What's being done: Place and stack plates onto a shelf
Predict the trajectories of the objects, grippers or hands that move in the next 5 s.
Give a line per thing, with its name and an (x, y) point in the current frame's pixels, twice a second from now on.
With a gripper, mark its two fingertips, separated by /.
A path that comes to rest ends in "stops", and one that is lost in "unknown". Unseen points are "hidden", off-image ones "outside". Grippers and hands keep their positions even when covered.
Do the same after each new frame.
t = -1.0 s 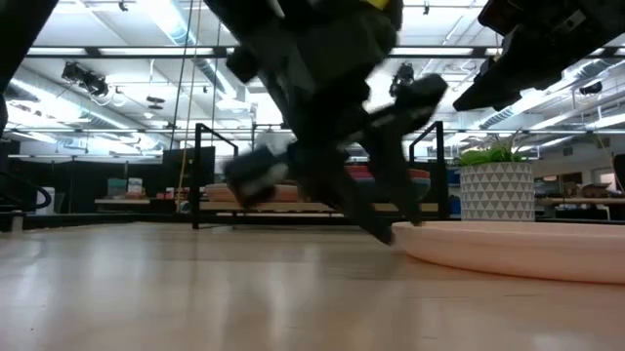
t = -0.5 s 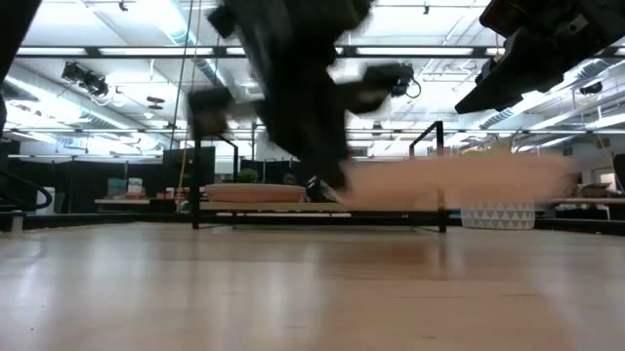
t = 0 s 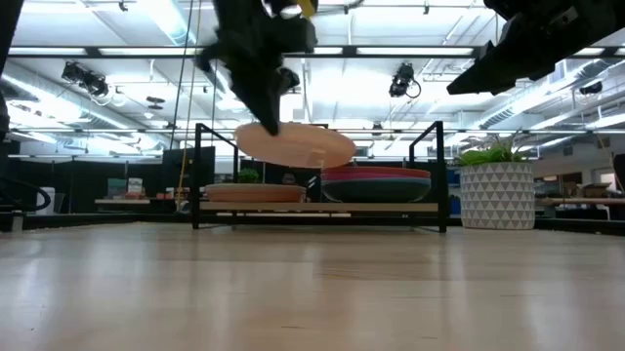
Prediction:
pale pink plate: (295, 145) (275, 167) (256, 187) stops
pale green plate: hidden hidden hidden hidden hidden hidden (555, 154) (495, 129) (442, 97) (325, 117) (287, 151)
robot's left gripper: (276, 136)/(275, 136) (271, 166)/(271, 166) (274, 152)/(270, 149) (293, 135)/(283, 134) (294, 134)/(284, 134) (324, 162)/(310, 168) (376, 127)/(359, 151) (401, 116)/(379, 150) (376, 110)/(370, 118) (306, 113)/(304, 117) (261, 155)/(260, 160)
robot's right gripper: (453, 85)/(448, 90) (456, 88)/(450, 93) (490, 108)/(478, 116) outside outside (578, 215)/(577, 215) (485, 188)/(485, 189) (440, 170)/(440, 170) (426, 141)/(424, 147) (410, 30)/(408, 37) (410, 45)/(408, 51)

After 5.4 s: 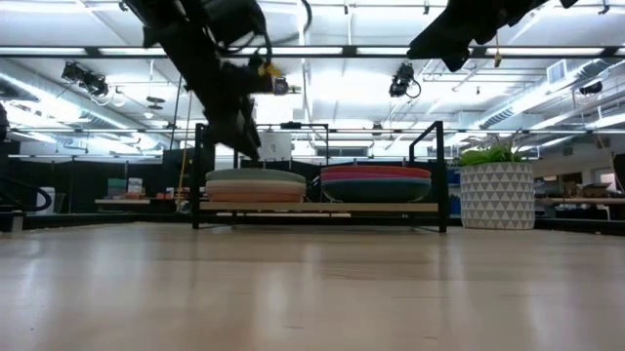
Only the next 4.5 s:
robot's left gripper: (259, 148)/(258, 160) (257, 142)/(258, 147) (251, 163)/(249, 172) (263, 115)/(262, 121) (219, 64)/(217, 63) (178, 44)/(173, 37) (157, 28)/(151, 17) (156, 23)/(149, 9) stops
robot's right gripper: (411, 49)/(408, 55) (423, 48)/(420, 55) (424, 40)/(421, 47) (441, 29)/(438, 35) (464, 65)/(462, 71) (472, 74)/(470, 80) (476, 67)/(474, 73) stops

